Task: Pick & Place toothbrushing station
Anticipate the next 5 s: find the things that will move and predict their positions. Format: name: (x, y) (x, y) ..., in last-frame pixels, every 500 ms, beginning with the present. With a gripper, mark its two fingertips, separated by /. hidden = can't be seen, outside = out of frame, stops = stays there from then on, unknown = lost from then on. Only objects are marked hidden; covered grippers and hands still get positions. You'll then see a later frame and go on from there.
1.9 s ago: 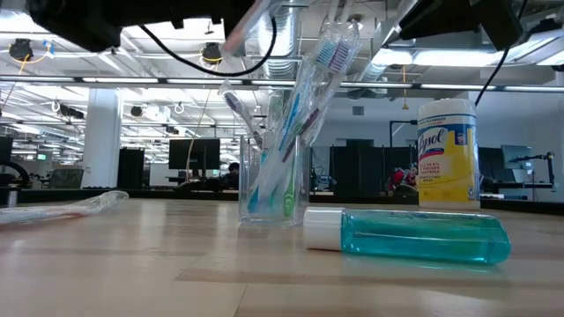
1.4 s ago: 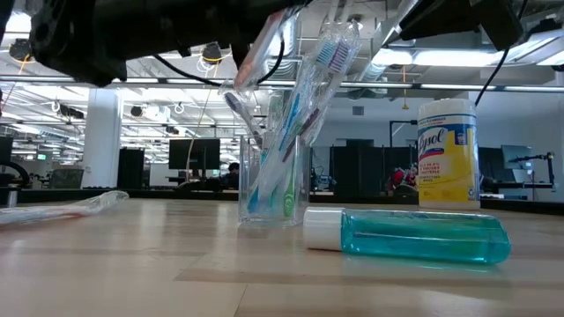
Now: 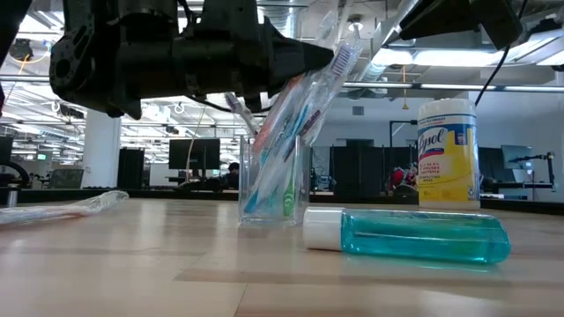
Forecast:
wrapped orange toothbrush: (298, 74) (295, 72) (287, 74) (275, 85) (271, 96) (271, 111) (271, 123) (273, 120) (276, 114) (277, 111) (277, 108)
robot's left gripper: (331, 57)/(333, 54) (331, 49)/(332, 47) (327, 42)/(328, 40) (309, 49)/(310, 47) (307, 60)/(308, 58) (307, 86)/(308, 83) (306, 97)/(307, 95) (307, 89)/(309, 85) (307, 72)/(311, 59) (304, 43)/(308, 24) (281, 24)/(286, 6)

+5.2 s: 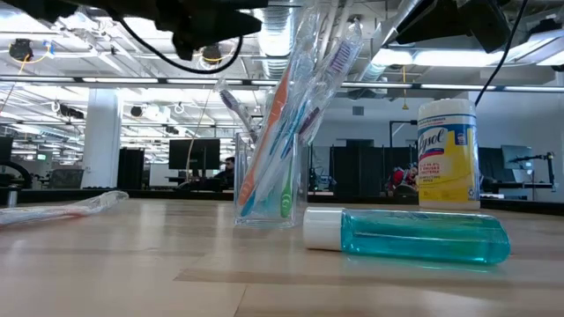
wrapped white and orange toothbrush: (48, 211) (48, 211) (48, 211) (48, 211) (48, 211) (48, 211) (48, 211) (48, 211) (56, 209) (87, 191) (148, 150)
robot's left gripper: (264, 24)/(269, 3) (216, 37)/(218, 5) (168, 78)/(170, 41) (116, 145)/(131, 124) (91, 163)/(104, 153) (78, 193)/(93, 186) (81, 196)/(95, 190) (86, 210)/(100, 202) (102, 201)/(103, 201) (139, 172)/(139, 172) (180, 109)/(180, 109)

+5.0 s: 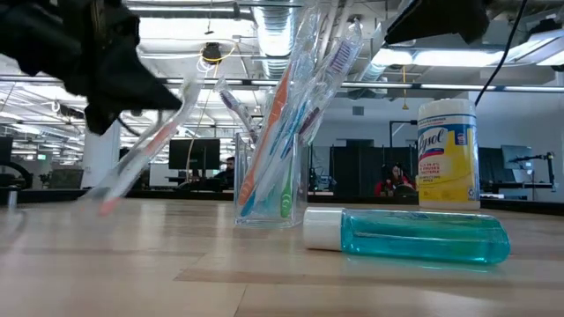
wrapped white and orange toothbrush: (148, 150) (179, 99) (199, 58) (229, 19) (241, 16) (244, 16) (264, 17) (271, 19) (270, 25) stops
robot's left gripper: (180, 109)/(180, 109) (200, 50)/(200, 50) (205, 10)/(205, 10) outside outside outside outside outside outside outside outside
robot's right gripper: (386, 40)/(388, 35) (346, 35)/(348, 33) outside outside outside outside outside outside outside outside outside

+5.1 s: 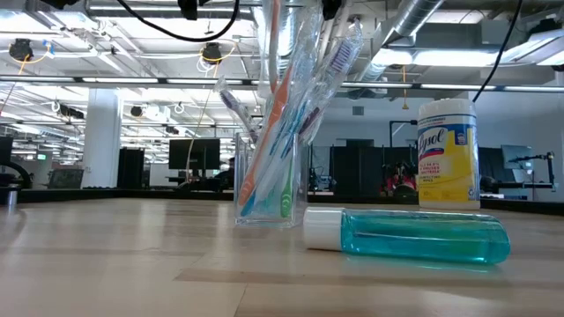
wrapped white and orange toothbrush: (275, 26) (280, 42) (282, 60) (282, 75) (281, 89) (282, 99) (285, 111) (287, 120) (284, 135) stops
robot's right gripper: outside (272, 10)/(272, 11) (276, 36)/(276, 36) (276, 46)/(276, 46) (273, 67)/(273, 67) (269, 71)/(269, 71) (278, 83)/(278, 84) (288, 96)/(288, 96) (281, 113)/(282, 114) stops

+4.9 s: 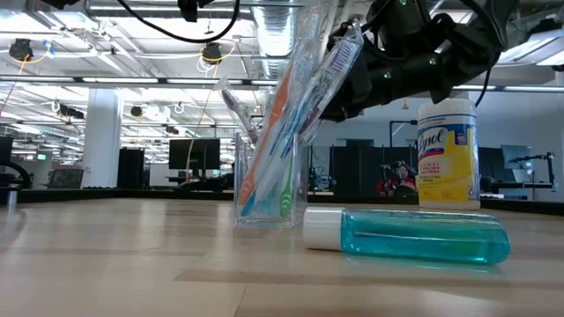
robot's right gripper: (281, 109)/(282, 111) (284, 89)/(285, 95) (303, 54)/(302, 64) (343, 37)/(334, 50) (372, 56)/(358, 71) (407, 65)/(387, 83) (445, 44)/(420, 67) (466, 54)/(437, 77) (481, 114)/(447, 132) (512, 152)/(466, 172) (489, 180)/(431, 204)

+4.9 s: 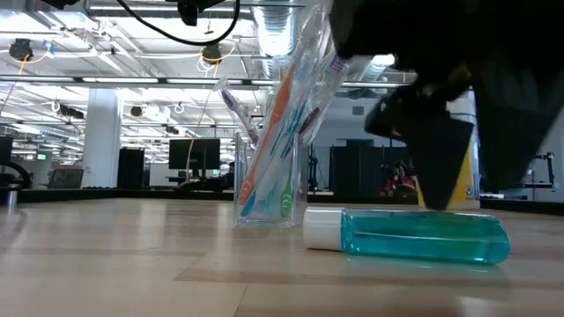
teal mouthwash bottle: (407, 235) (401, 234) (405, 234) (402, 222) (399, 210) (397, 198) (367, 92) (349, 5) (356, 2) hidden hidden
robot's right gripper: (497, 171)/(438, 196) (473, 206)/(423, 224) (460, 246)/(422, 254) (458, 255)/(434, 258) (463, 230)/(440, 236) (436, 196)/(420, 204) (394, 91)/(382, 105) outside/(350, 1) outside outside outside

